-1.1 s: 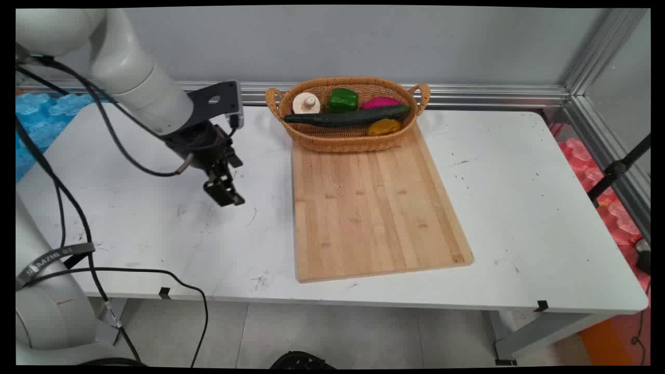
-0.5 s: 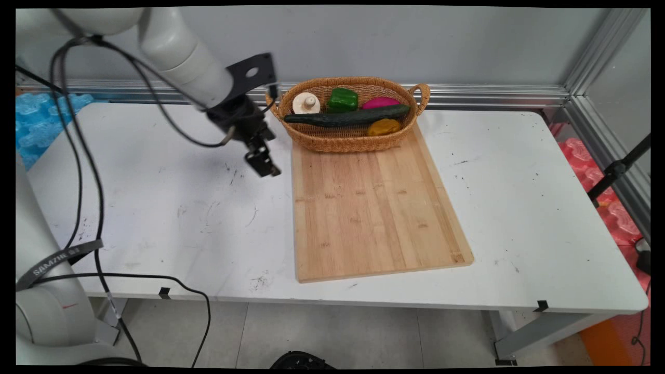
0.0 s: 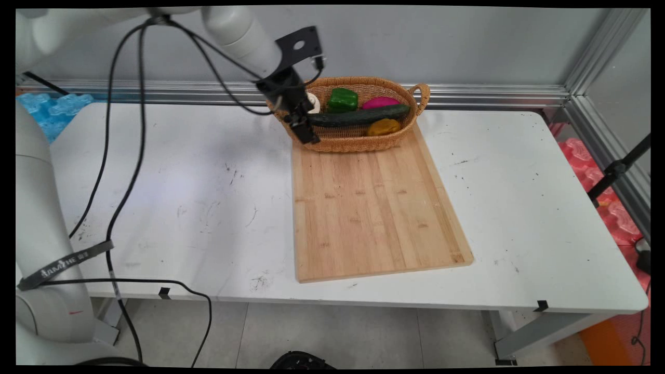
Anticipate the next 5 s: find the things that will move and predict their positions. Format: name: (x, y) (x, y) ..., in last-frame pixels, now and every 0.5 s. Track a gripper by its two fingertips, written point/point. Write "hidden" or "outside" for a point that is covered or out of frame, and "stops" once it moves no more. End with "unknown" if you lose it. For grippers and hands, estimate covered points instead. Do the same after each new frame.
dark green cucumber: (348, 117) (348, 117) (348, 117) (348, 117) (348, 113) (356, 105) (378, 107) (381, 140) (375, 185) (374, 221) (374, 238)
black robot gripper: (315, 141)/(310, 107) (328, 134)/(323, 103) (342, 128)/(337, 99) (345, 124)/(341, 109) (347, 118)/(344, 106) (356, 111)/(354, 100) (380, 113)/(376, 101) (383, 147)/(379, 134) (378, 193)/(374, 180) (374, 230)/(371, 216) (374, 247)/(371, 232)

